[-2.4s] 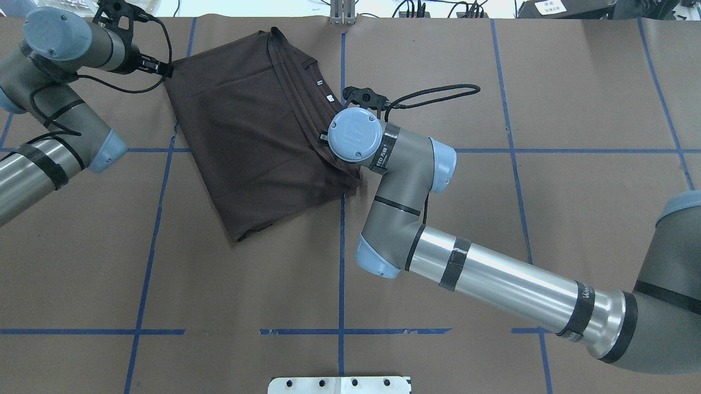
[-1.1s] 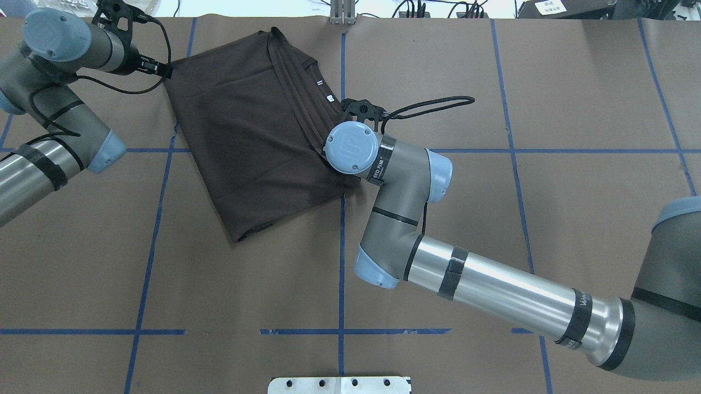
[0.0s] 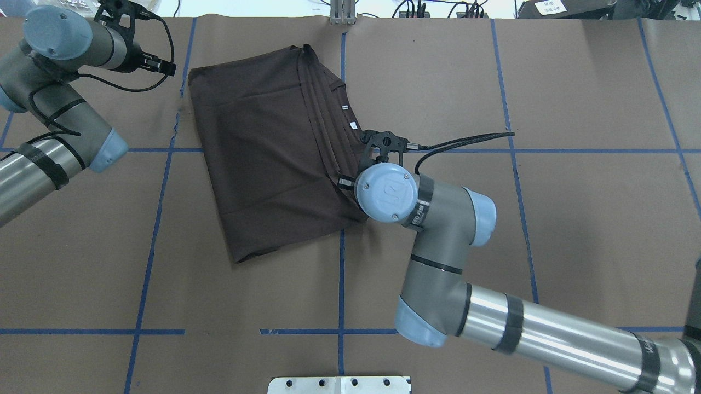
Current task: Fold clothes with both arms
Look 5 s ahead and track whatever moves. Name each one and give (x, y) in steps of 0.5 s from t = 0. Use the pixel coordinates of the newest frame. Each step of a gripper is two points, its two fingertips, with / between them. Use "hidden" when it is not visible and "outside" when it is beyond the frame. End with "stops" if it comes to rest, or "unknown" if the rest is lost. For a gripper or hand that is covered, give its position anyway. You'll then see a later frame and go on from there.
dark brown T-shirt: (276, 151) (324, 204) (332, 214) (333, 214) (333, 214) (333, 214) (334, 215) (338, 216) stops
robot's left gripper: (137, 57)/(173, 69) (139, 55)/(175, 67) (144, 58)/(179, 70) (145, 62)/(180, 74) (145, 62)/(180, 74) (143, 64)/(178, 76) (143, 64)/(178, 76) (143, 64)/(178, 76) (142, 65)/(177, 77) (150, 70)/(185, 79) (173, 129)/(207, 132)
robot's right gripper: (379, 206)/(380, 206) (404, 267)/(405, 267) (403, 279)/(415, 280) (384, 293)/(420, 290) (392, 295)/(407, 293) (398, 296)/(400, 295) (401, 294)/(402, 294) (421, 296)/(421, 296) (422, 303)/(426, 302) (393, 300)/(433, 297) (391, 270)/(436, 270)

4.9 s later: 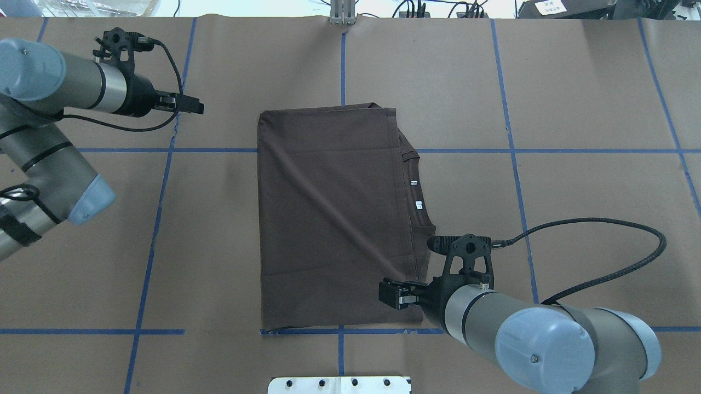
robot's left gripper: (169, 108)/(203, 112) (190, 183)/(223, 180) (243, 277)/(265, 264) (253, 313)/(272, 300) (261, 326)/(279, 313) (267, 328)/(284, 315) (270, 326)/(284, 316) (277, 321)/(279, 320) (281, 321)/(281, 320) stops
robot's right gripper: (387, 282)/(433, 281) (400, 243)/(444, 246) (403, 226)/(447, 234) (405, 224)/(449, 232) (406, 222)/(450, 231) (407, 222)/(450, 230) (407, 222)/(450, 230) (408, 222)/(451, 231) (405, 226)/(442, 242) (398, 263)/(435, 278) (395, 279)/(426, 291)

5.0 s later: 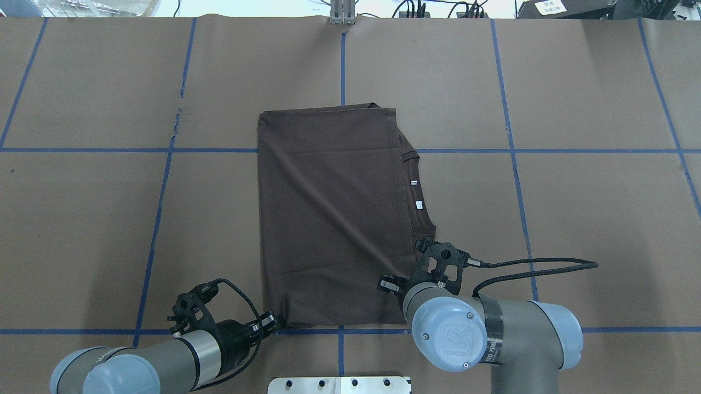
dark brown T-shirt: (341, 218) (341, 218) (341, 218) (341, 218) (341, 218) (341, 218) (339, 231) (337, 243) (335, 233) (338, 212) (338, 205)
robot's left gripper: (284, 321)/(284, 320) (284, 321)/(285, 320) (284, 321)/(285, 320) (284, 320)/(285, 320) (285, 321)/(285, 320) (285, 320)/(286, 320) (284, 316)/(285, 316) (269, 329)/(269, 328) (271, 287)/(272, 287) (269, 206)/(270, 206) (258, 159)/(259, 159)
robot's right gripper: (395, 279)/(426, 291) (396, 286)/(426, 296) (397, 289)/(426, 298) (399, 289)/(426, 299) (404, 291)/(419, 296) (407, 291)/(409, 292) (401, 283)/(404, 284) (413, 292)/(416, 293) (402, 251)/(404, 252) (389, 193)/(391, 194) (379, 171)/(381, 172)

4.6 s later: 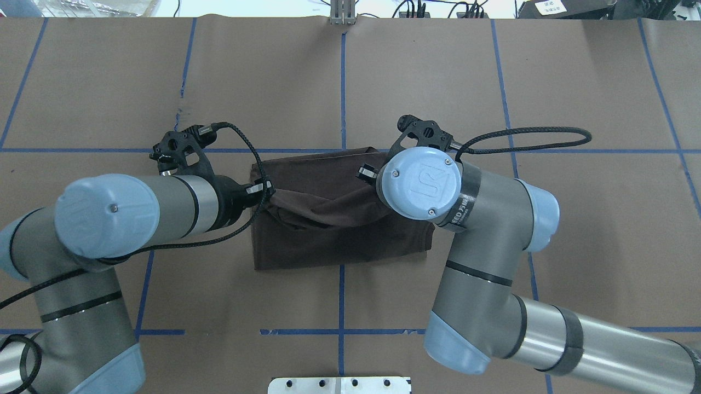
dark brown T-shirt: (338, 210) (337, 204) (337, 201) (337, 201) (337, 201) (337, 201) (337, 200) (337, 196) stops
robot's left gripper: (266, 196)/(266, 195) (259, 157)/(259, 156) (259, 156)/(260, 156) (246, 154)/(261, 151) (223, 146)/(262, 143) (223, 144)/(262, 141) (223, 144)/(262, 140) (220, 145)/(259, 141) (223, 152)/(261, 148) (254, 169)/(292, 165) (271, 170)/(308, 166)
robot's right gripper: (386, 187)/(389, 188) (380, 171)/(382, 172) (385, 172)/(387, 173) (376, 168)/(392, 173) (338, 179)/(378, 187) (333, 200)/(373, 200) (346, 186)/(384, 183) (378, 133)/(415, 130) (384, 100)/(421, 100) (381, 100)/(420, 101) (387, 100)/(426, 101)

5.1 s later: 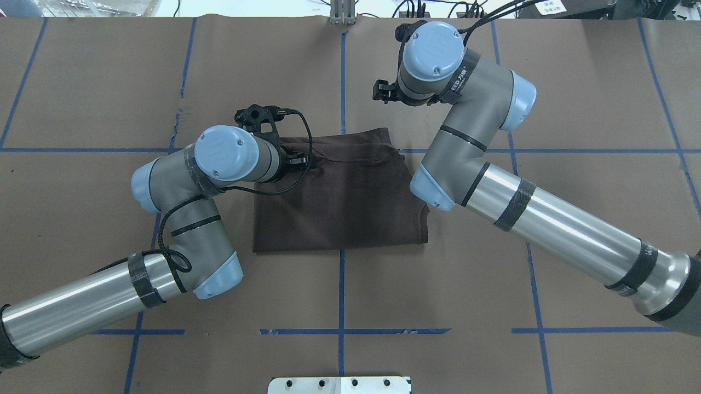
robot's left gripper: (270, 169)/(307, 165) (250, 147)/(287, 144) (230, 121)/(267, 119) (238, 120)/(275, 119) (236, 142)/(273, 142) (216, 140)/(253, 144) (191, 105)/(229, 112) (111, 79)/(152, 94) outside outside outside
robot's right gripper: (388, 100)/(427, 101) (392, 100)/(431, 101) (392, 100)/(431, 101) (391, 101)/(430, 103) (392, 101)/(431, 103) (393, 102)/(432, 104) (413, 101)/(452, 102) (532, 87)/(572, 80) outside outside outside

